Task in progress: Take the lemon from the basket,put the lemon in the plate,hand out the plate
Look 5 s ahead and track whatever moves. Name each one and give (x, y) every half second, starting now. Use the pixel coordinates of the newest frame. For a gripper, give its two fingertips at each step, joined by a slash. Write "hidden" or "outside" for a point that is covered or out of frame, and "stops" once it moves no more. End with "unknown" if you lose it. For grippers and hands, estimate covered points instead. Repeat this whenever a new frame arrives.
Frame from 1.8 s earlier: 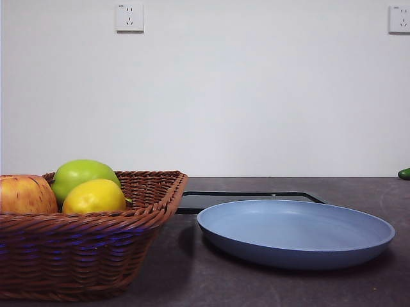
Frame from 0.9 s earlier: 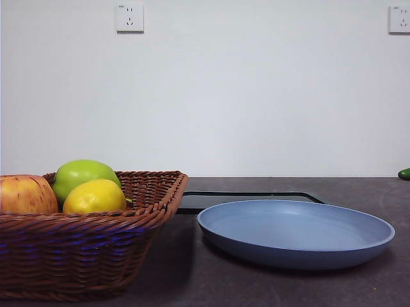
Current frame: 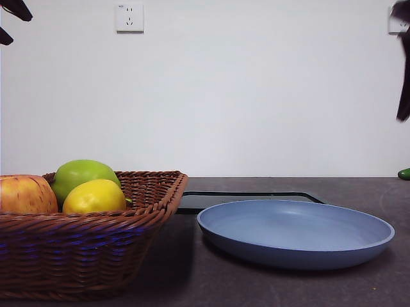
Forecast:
yellow lemon: (94, 202) (94, 202) (94, 202) (94, 202) (94, 202) (93, 203) (140, 118) (216, 86) (231, 112) (267, 102) (265, 134)
blue plate: (296, 233) (296, 233) (296, 226) (316, 174) (327, 145) (327, 143) (321, 151) (275, 153) (249, 141) (254, 123) (255, 145)
left gripper: (30, 19)/(11, 42) (31, 18)/(10, 43) (32, 17)/(11, 44) (52, 21)/(20, 59) (89, 118)/(46, 144) (116, 209)/(67, 212) (171, 125)/(119, 131) (252, 91)/(195, 98) (271, 115)/(208, 119) (180, 8)/(125, 0) outside
right gripper: (400, 121)/(409, 127) (358, 193)/(392, 198) (355, 213)/(378, 216) (390, 163)/(397, 166) (405, 136)/(409, 139) (405, 133)/(409, 137) (395, 141)/(403, 145) (348, 145)/(358, 149) (324, 135)/(334, 142) (319, 120)/(319, 136) (307, 140)/(308, 150)

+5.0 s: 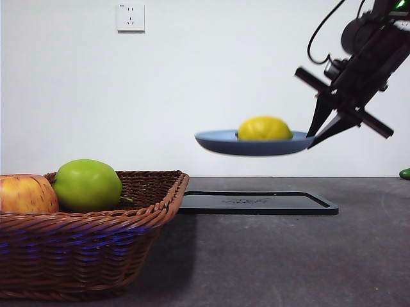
yellow lemon: (265, 132) (268, 184) stops
blue plate: (255, 143) (261, 191) stops
left gripper: outside outside outside outside (43, 19)/(39, 22) (16, 26)/(13, 31) outside outside outside outside outside
right gripper: (307, 138)/(308, 148) (310, 184)/(314, 192) (323, 114)/(327, 118) (333, 59)/(336, 61) outside (350, 32)/(354, 38) (352, 29)/(355, 36) stops

